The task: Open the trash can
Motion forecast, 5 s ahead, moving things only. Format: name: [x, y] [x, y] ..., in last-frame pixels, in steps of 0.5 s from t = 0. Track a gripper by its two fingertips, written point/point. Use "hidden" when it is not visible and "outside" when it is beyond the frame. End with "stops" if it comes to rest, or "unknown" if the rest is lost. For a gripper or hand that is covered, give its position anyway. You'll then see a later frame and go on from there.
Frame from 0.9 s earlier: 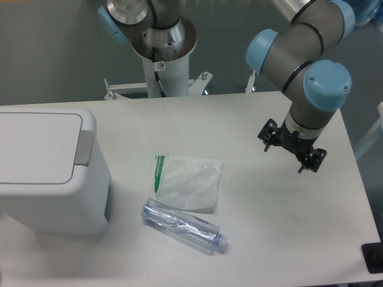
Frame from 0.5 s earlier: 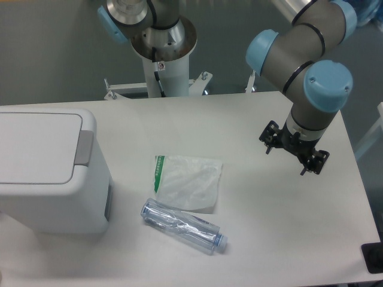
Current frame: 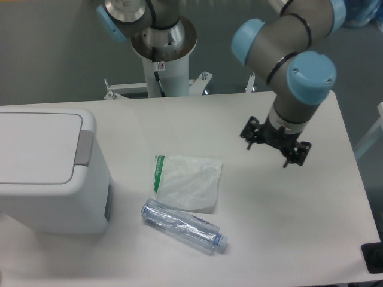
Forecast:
gripper: [284, 169]/[250, 153] [248, 179]/[213, 166] [205, 173]/[168, 158] [165, 172]/[122, 156] [134, 173]/[90, 158] [133, 172]/[90, 158] [132, 172]/[89, 160] [132, 173]/[89, 161] [132, 175]/[90, 163] [130, 177]/[88, 165] [130, 177]/[86, 165]

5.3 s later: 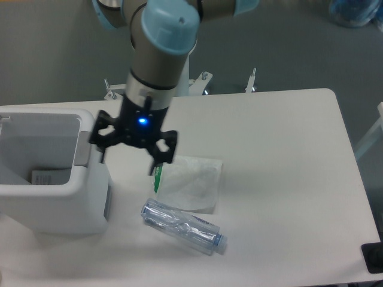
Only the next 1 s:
gripper: [145, 180]/[100, 169] [228, 186]/[185, 181] [280, 193]/[239, 185]

